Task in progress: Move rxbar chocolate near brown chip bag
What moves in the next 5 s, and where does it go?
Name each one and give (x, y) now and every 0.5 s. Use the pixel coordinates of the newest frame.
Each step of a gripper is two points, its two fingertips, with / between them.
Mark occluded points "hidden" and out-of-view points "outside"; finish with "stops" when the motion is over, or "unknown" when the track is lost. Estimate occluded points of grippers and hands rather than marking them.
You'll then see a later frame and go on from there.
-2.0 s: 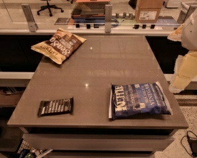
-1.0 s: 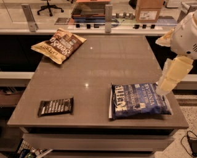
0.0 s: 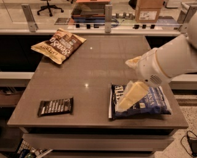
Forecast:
white robot gripper with yellow fingers: (126, 63)/(119, 110) (114, 69)/(104, 114) (104, 72)/(95, 117) (98, 71)/(90, 118) (92, 73)/(84, 120) (84, 77)/(77, 123) (79, 80)/(72, 126) (72, 84)/(66, 122) (66, 89)/(61, 119) (63, 93)/(60, 115) (62, 96)/(59, 110)

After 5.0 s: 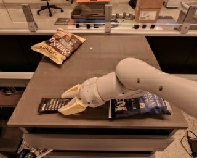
black chocolate RXBAR: (56, 106) (56, 106) (59, 96) (65, 82) (72, 68) (79, 56) (86, 48) (84, 48) (79, 51) (80, 52) (80, 52)
white robot gripper with yellow fingers: (62, 96)/(59, 110) (62, 96)/(59, 110) (65, 87)/(61, 100) (70, 74)/(66, 86) (77, 62)/(72, 72) (84, 51)/(79, 59) (91, 43)/(85, 50) (88, 43)/(83, 50) (83, 46)/(77, 53) stops

